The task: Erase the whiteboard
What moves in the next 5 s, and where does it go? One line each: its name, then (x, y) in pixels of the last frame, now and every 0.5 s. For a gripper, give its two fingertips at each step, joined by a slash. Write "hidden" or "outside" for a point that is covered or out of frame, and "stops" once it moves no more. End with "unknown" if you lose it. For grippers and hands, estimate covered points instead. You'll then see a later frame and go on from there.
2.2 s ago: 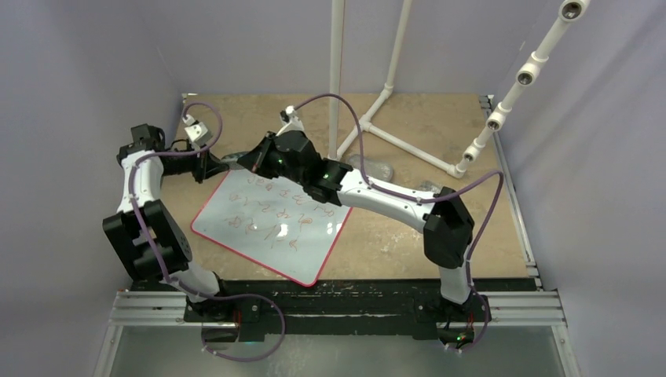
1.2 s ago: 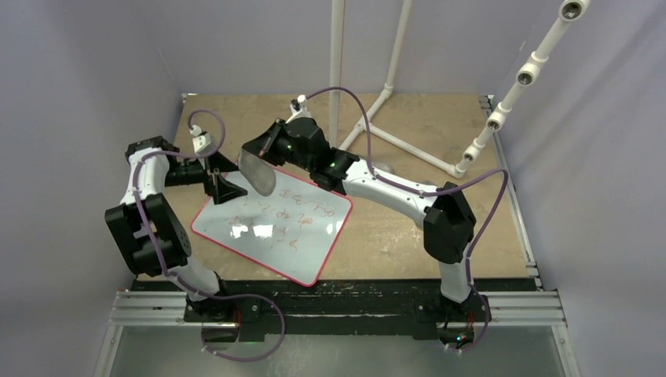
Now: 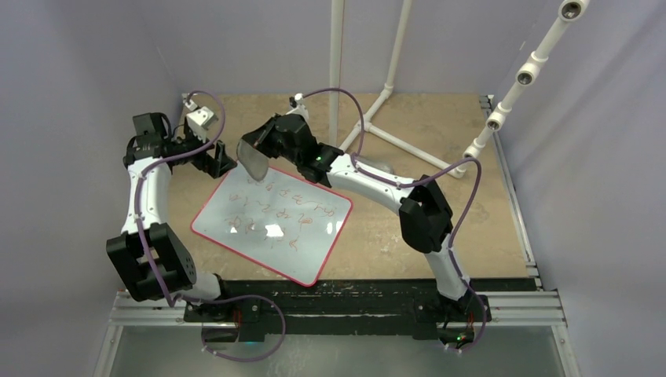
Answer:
grey sponge eraser: (252, 159) (250, 161) (247, 161) (244, 148) (245, 150) (269, 174) (320, 201) (338, 215) (320, 212) (323, 214) (314, 214)
robot's left gripper: (216, 146)/(237, 163) (228, 153)/(249, 171) (234, 151)/(249, 164) (237, 154)/(238, 155) (227, 144)/(229, 146) (228, 148)/(239, 167) (221, 152)/(240, 170) (205, 163)/(228, 174) (207, 177)/(227, 185) (213, 180)/(224, 184) (219, 180)/(222, 181)
robot's right gripper: (245, 137)/(245, 137) (243, 135)/(243, 135) (244, 140)/(244, 140) (248, 147)/(257, 155) (239, 148)/(250, 158) (247, 158)/(247, 158) (322, 201)/(322, 201) (326, 231)/(326, 231) (299, 212)/(299, 212) (290, 204)/(290, 204) (313, 215)/(313, 215)

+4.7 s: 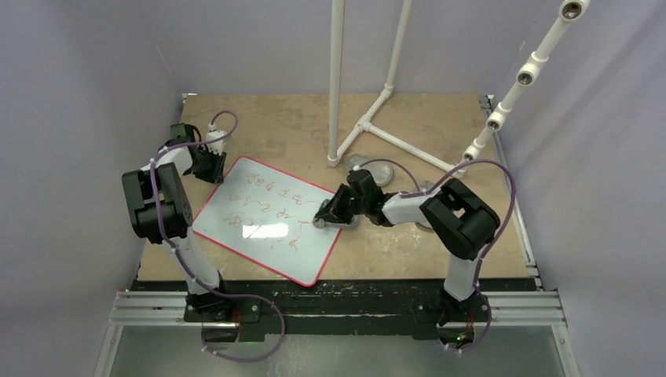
red-framed whiteboard: (274, 219) (274, 219) (274, 219) (274, 219) (274, 219) (274, 219) (274, 219) (277, 219) (284, 220) (290, 221) (290, 221)
grey sponge eraser: (335, 219) (295, 209) (309, 211) (332, 216) (297, 209) (326, 221) (339, 226) (347, 217) (344, 203) (339, 196) (352, 198)
robot's left gripper: (217, 179)/(222, 181) (221, 180)/(222, 181) (221, 180)/(223, 180) (222, 180)/(223, 180) (224, 183)/(225, 184) (219, 184)/(221, 185) (194, 192)/(197, 193) (202, 204)/(205, 206) (215, 224)/(216, 227) (205, 195)/(209, 197) (223, 199)/(227, 202)
robot's right gripper: (316, 217)/(316, 217) (280, 202)/(280, 202) (271, 194)/(271, 194) (319, 204)/(319, 204) (269, 196)/(269, 196) (315, 217)/(315, 217) (319, 218)/(319, 218) (329, 208)/(329, 208) (334, 195)/(334, 195) (292, 189)/(292, 189) (327, 192)/(327, 192)

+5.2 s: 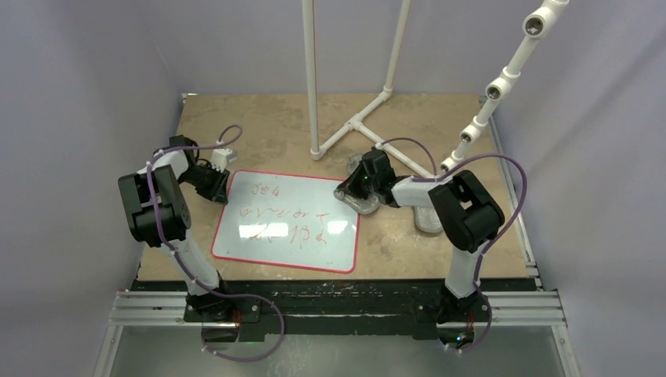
red-framed whiteboard: (290, 221) (291, 222) (303, 226) stops
grey sponge eraser: (357, 199) (315, 210) (315, 211) (294, 202) (309, 201) (323, 208) (299, 201) (307, 210) (289, 216) (317, 229) (320, 233)
robot's left gripper: (224, 200)/(228, 202) (231, 204)/(234, 206) (241, 206)/(243, 208) stops
robot's right gripper: (339, 188)/(339, 188) (296, 203)/(296, 203) (297, 204)/(297, 204) (295, 205)/(295, 205) (269, 192)/(269, 192) (305, 200)/(305, 200) (267, 192)/(267, 192) (291, 194)/(291, 194) (278, 214)/(278, 214) (262, 215)/(262, 215) (299, 233)/(299, 233)

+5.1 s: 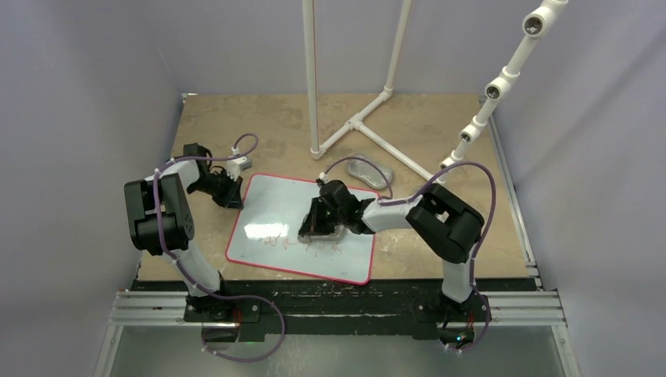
grey sponge eraser: (321, 234) (275, 247) (288, 248) (291, 243) (318, 242) (322, 236) (329, 234) (351, 240) (346, 235) (336, 236) (336, 228)
robot's right gripper: (302, 233)/(302, 233) (263, 253)/(263, 253) (273, 255)/(273, 255) (299, 248)/(299, 248) (261, 237)/(261, 237) (322, 244)/(322, 244) (295, 220)/(295, 220) (335, 226)/(335, 226) (314, 217)/(314, 217) (306, 221)/(306, 221) (346, 224)/(346, 224)

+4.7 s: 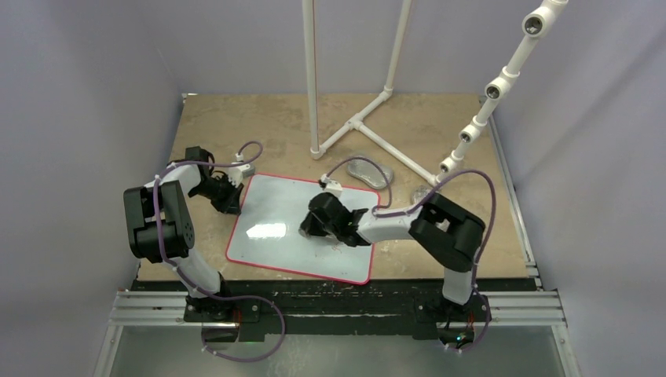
grey sponge eraser: (321, 233) (350, 224) (362, 241) (323, 250) (347, 258) (326, 240) (330, 230) (307, 196) (340, 209) (374, 192) (374, 189)
robot's left gripper: (239, 212)/(240, 213) (239, 212)/(240, 213) (239, 213)/(240, 213) (239, 213)/(240, 214) (239, 213)/(240, 214) (239, 214)/(239, 214) (239, 214)/(239, 214) (238, 215)/(239, 216) (238, 216)/(239, 216) (236, 216)/(237, 216) (214, 205)/(233, 215)
robot's right gripper: (306, 224)/(306, 224) (335, 217)/(335, 217) (341, 232)/(341, 232) (297, 255)/(297, 255) (340, 262)/(340, 262) (303, 236)/(303, 236) (356, 241)/(356, 241) (289, 187)/(289, 187) (322, 197)/(322, 197) (360, 186)/(360, 186) (355, 177)/(379, 182)

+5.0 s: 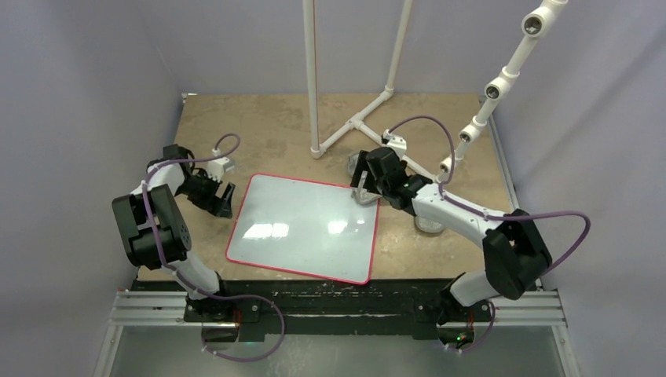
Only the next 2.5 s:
robot's left gripper: (213, 204)/(232, 215) (205, 185)/(228, 194) (226, 174)/(252, 181) (225, 182)/(252, 185) (234, 170)/(262, 175) (232, 171)/(261, 176)
robot's right gripper: (355, 176)/(381, 182) (400, 168)/(430, 179) (443, 154)/(470, 169) (441, 157)/(469, 170) (439, 156)/(468, 163) (439, 154)/(468, 162)

